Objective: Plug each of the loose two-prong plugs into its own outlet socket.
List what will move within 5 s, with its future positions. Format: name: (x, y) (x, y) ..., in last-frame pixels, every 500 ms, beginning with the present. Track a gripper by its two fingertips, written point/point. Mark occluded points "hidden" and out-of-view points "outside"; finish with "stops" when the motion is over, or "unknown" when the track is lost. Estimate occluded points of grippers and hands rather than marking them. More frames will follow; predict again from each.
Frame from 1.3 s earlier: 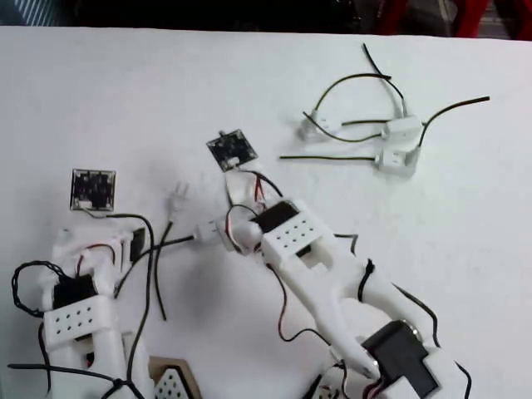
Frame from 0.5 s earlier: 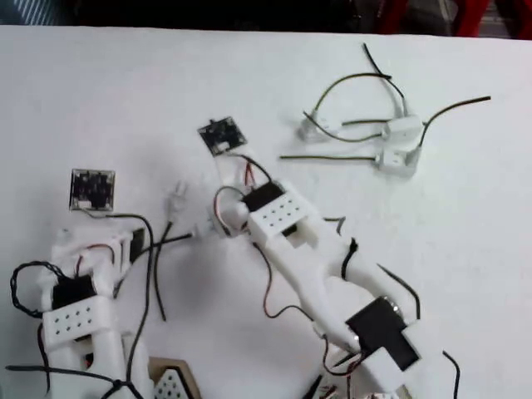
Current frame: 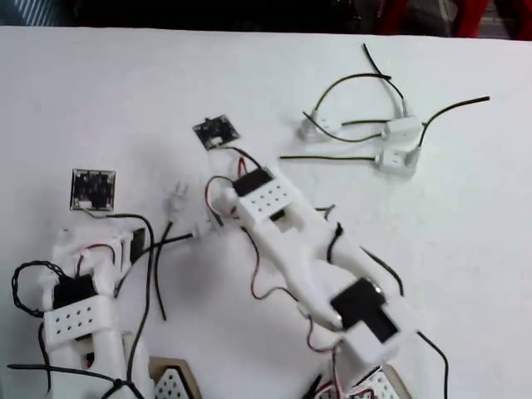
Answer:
white socket with plug inserted: (219, 227) (261, 191) (303, 156) (339, 130) (326, 156) (314, 190) stops
white two-prong plug with black cord: (174, 216) (174, 216) (174, 216) (174, 216) (174, 216) (174, 216) (174, 216) (174, 216) (178, 215) (198, 212) (218, 208)
right gripper: (219, 230)/(236, 216) (263, 197)/(281, 188) (308, 164)/(326, 160) (346, 140)/(365, 140) (305, 166)/(335, 163) (206, 221)/(234, 207) (172, 228)/(197, 210) (172, 216)/(193, 204) (173, 210)/(191, 201) (193, 206)/(212, 197) (214, 201)/(232, 194)

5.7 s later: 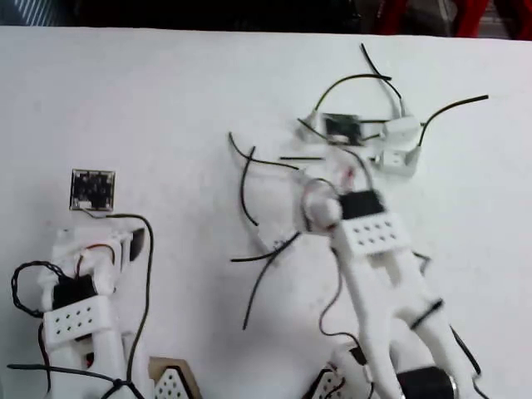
white two-prong plug with black cord: (304, 229) (334, 240) (325, 234) (324, 234) (315, 229) (317, 229) (313, 251) (298, 278) stops
right gripper: (306, 219)/(325, 216) (336, 228)/(353, 224) (341, 248)/(342, 214) (334, 242)/(332, 212) (323, 230)/(321, 209) (325, 238)/(325, 216) (327, 262)/(328, 240) (325, 286)/(326, 266) (322, 276)/(322, 255) (309, 282)/(309, 260) (308, 288)/(308, 268)

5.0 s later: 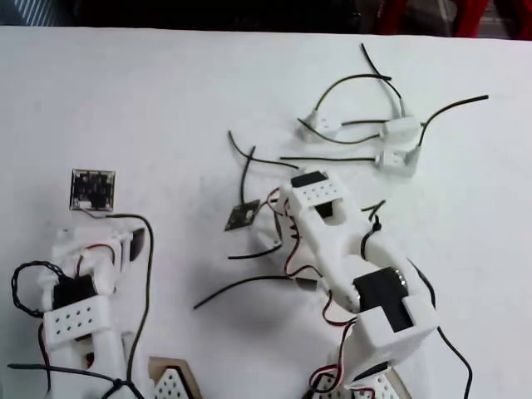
white two-prong plug with black cord: (298, 278) (298, 290) (305, 250) (284, 224) (250, 217) (246, 214) (245, 217) (252, 225) (268, 214) (338, 175) (358, 171)
left gripper: (131, 235)/(143, 229) (131, 235)/(143, 229) (131, 235)/(143, 229) (131, 235)/(143, 229) (130, 222)/(152, 219) (127, 190)/(176, 192) (148, 177)/(210, 189) (190, 193)/(246, 216) (169, 199)/(225, 218) (200, 218)/(246, 238) (231, 214)/(269, 229)
right gripper: (308, 288)/(308, 268) (309, 298)/(309, 280) (314, 264)/(319, 246) (284, 241)/(299, 227) (246, 232)/(262, 222) (238, 225)/(256, 219) (234, 224)/(252, 221) (239, 228)/(256, 225) (257, 212)/(274, 213) (326, 168)/(341, 176) (346, 162)/(360, 173)

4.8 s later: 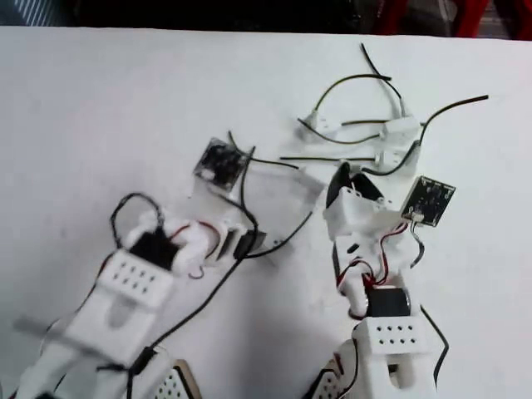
white socket with black cord: (269, 237) (269, 237) (267, 237) (256, 238) (229, 241) (208, 201) (201, 207) (196, 220) (181, 223) (176, 228) (180, 219)
left gripper: (226, 218)/(265, 234) (239, 209)/(275, 222) (239, 214)/(273, 224) (235, 221)/(256, 228) (218, 212)/(229, 216) (208, 186)/(222, 191) (204, 203)/(220, 212) (193, 229)/(214, 248) (170, 225)/(191, 246) (166, 231)/(186, 253) (170, 225)/(195, 251)

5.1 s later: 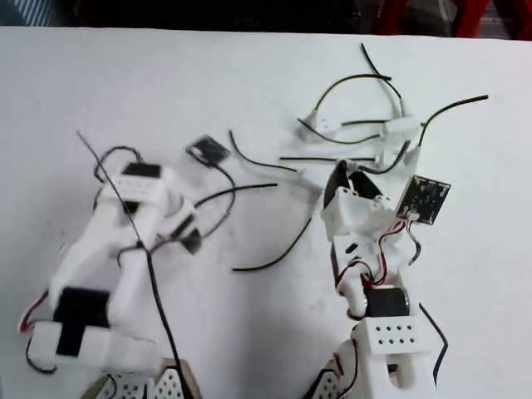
white two-prong plug with black cord: (354, 170) (354, 170) (354, 170) (354, 170) (354, 170) (354, 170) (347, 173) (338, 178) (326, 182) stops
white socket with black cord: (180, 217) (158, 213) (160, 214) (182, 219) (209, 224) (236, 229) (243, 229) (243, 228) (244, 228) (244, 228) (247, 224)
left gripper: (171, 223)/(197, 250) (146, 212)/(169, 234) (142, 213)/(161, 235) (168, 215)/(184, 239) (202, 212)/(220, 236) (236, 210)/(256, 233) (217, 198)/(237, 218) (184, 184)/(204, 199) (192, 211)/(215, 229) (216, 235)/(238, 261) (208, 224)/(227, 246)
right gripper: (343, 160)/(356, 171) (343, 160)/(356, 171) (343, 160)/(356, 171) (343, 160)/(356, 171) (343, 160)/(356, 171) (343, 160)/(356, 171) (335, 163)/(349, 172) (325, 166)/(341, 174) (312, 170)/(329, 177) stops

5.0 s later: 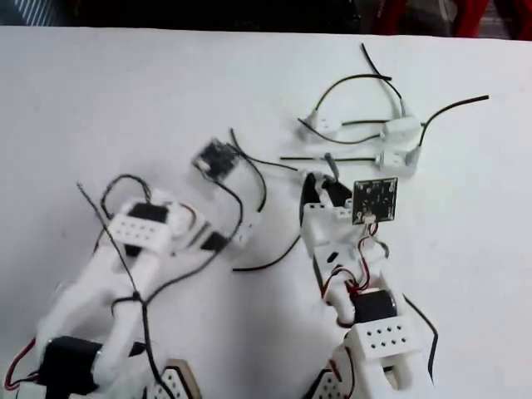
white two-prong plug with black cord: (324, 185) (324, 185) (324, 185) (324, 185) (324, 185) (313, 192) (302, 202) (254, 213) (233, 217) (229, 218) (226, 222)
white socket with black cord: (247, 224) (244, 224) (248, 224) (237, 220) (232, 218) stops
left gripper: (208, 224)/(227, 246) (206, 224)/(224, 246) (235, 234)/(256, 260) (215, 214)/(235, 236) (194, 200)/(215, 220) (141, 213)/(163, 221) (140, 223)/(166, 230) stops
right gripper: (310, 173)/(327, 180) (310, 173)/(327, 180) (310, 173)/(327, 180) (310, 173)/(327, 180) (310, 173)/(327, 180) (300, 181)/(318, 187) (286, 190)/(306, 194) (239, 206)/(257, 204) (218, 214)/(236, 209) (214, 216)/(232, 211) (211, 221)/(229, 215)

